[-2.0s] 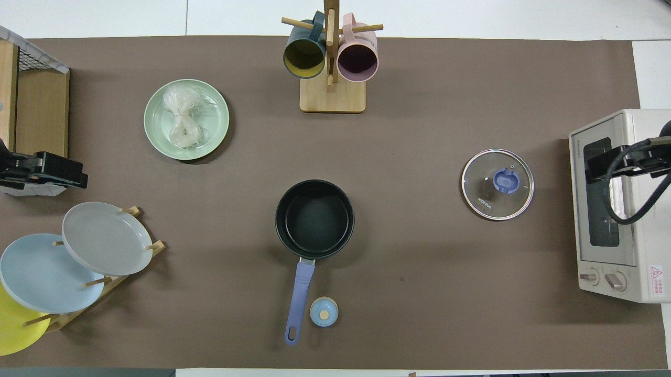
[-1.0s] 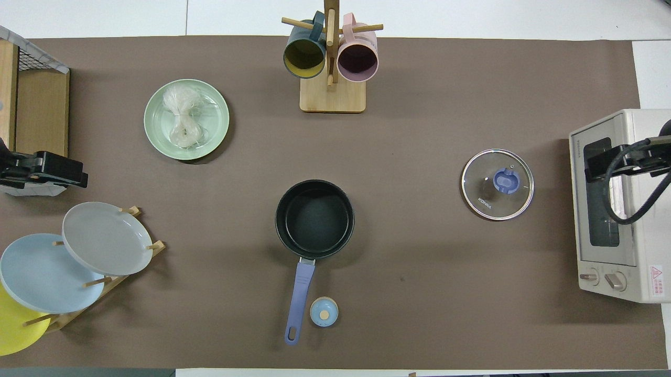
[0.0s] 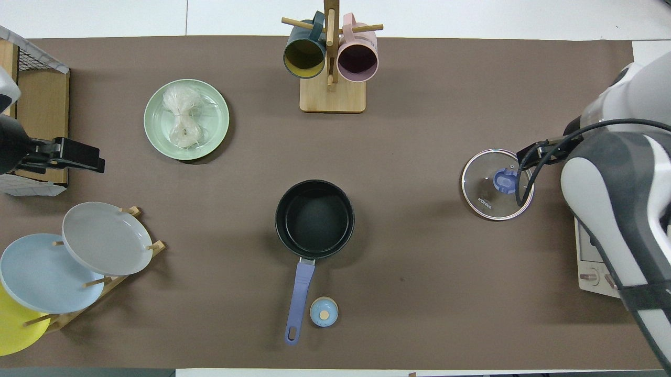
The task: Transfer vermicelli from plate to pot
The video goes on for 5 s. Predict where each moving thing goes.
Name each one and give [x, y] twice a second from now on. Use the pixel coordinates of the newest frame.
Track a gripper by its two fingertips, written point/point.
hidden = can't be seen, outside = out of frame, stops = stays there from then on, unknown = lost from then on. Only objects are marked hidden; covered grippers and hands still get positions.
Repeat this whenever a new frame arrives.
white vermicelli bundle: [183, 116] [183, 116] [183, 116] [183, 116] [182, 116] [173, 118] [160, 125] [256, 201] [317, 245] [320, 236] [319, 227]
glass lid with blue knob: [497, 184] [497, 184] [497, 184] [497, 184] [497, 184] [495, 185] [496, 184] [495, 179] [492, 168] [484, 165] [447, 166]
robot's left gripper: [98, 164]/[41, 166] [147, 137]/[100, 138] [193, 119]/[155, 119] [195, 113]/[158, 110] [197, 114]/[162, 111] [180, 115]/[169, 114] [163, 116]/[152, 117] [256, 196]/[243, 198] [320, 240]/[309, 241] [322, 222]/[312, 223] [323, 215]/[304, 218]
robot's right gripper: [573, 157]/[526, 164] [538, 162]/[498, 172] [526, 172]/[489, 183] [519, 174]/[483, 184] [518, 175]/[484, 186] [513, 178]/[487, 187] [509, 179]/[490, 186] [508, 174]/[490, 181] [505, 161]/[485, 170] [488, 158]/[467, 167] [454, 164]/[431, 170]

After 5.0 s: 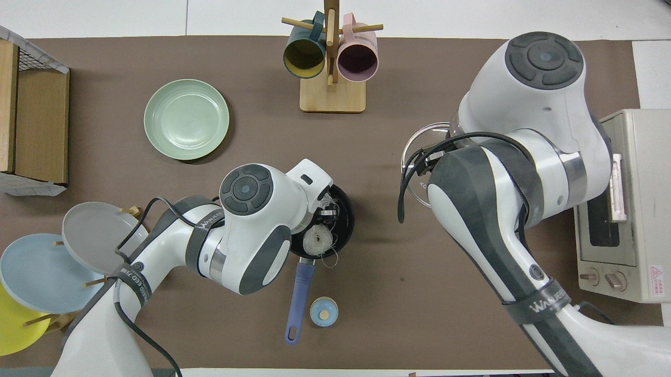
glass lid with blue knob: [446, 167] [385, 188] hidden hidden hidden hidden hidden hidden [313, 219] stops
robot's left gripper: [323, 215]/[303, 217] [255, 182]/[210, 188] [140, 178]/[88, 180] [119, 177]/[65, 181] [109, 179]/[52, 181] [96, 172]/[35, 174] [105, 174]/[47, 176] [107, 172]/[48, 173] stops
robot's right gripper: [452, 165]/[429, 171] [406, 178]/[384, 182] [348, 204]/[328, 206] [329, 208]/[309, 210] [331, 208]/[311, 210] [328, 212]/[309, 213] [327, 213]/[308, 214] [327, 214]/[308, 215] [326, 218]/[307, 219] [334, 219]/[299, 221] [379, 187]/[335, 188]

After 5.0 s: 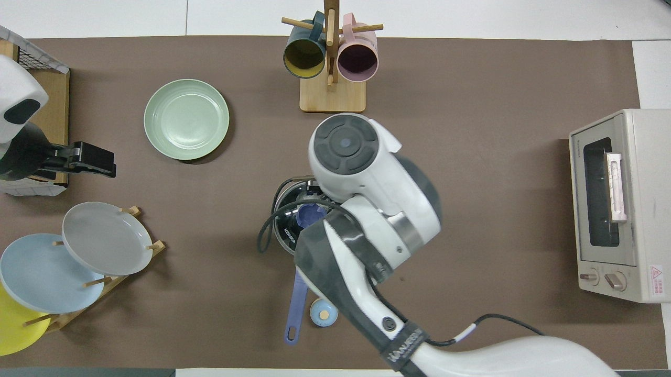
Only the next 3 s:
robot's right gripper: [370, 191]/[327, 192] [483, 168]/[430, 170] [600, 178]/[539, 179] [625, 187]/[564, 186] [621, 185]/[562, 188] [629, 184]/[569, 187] [642, 184]/[582, 185]

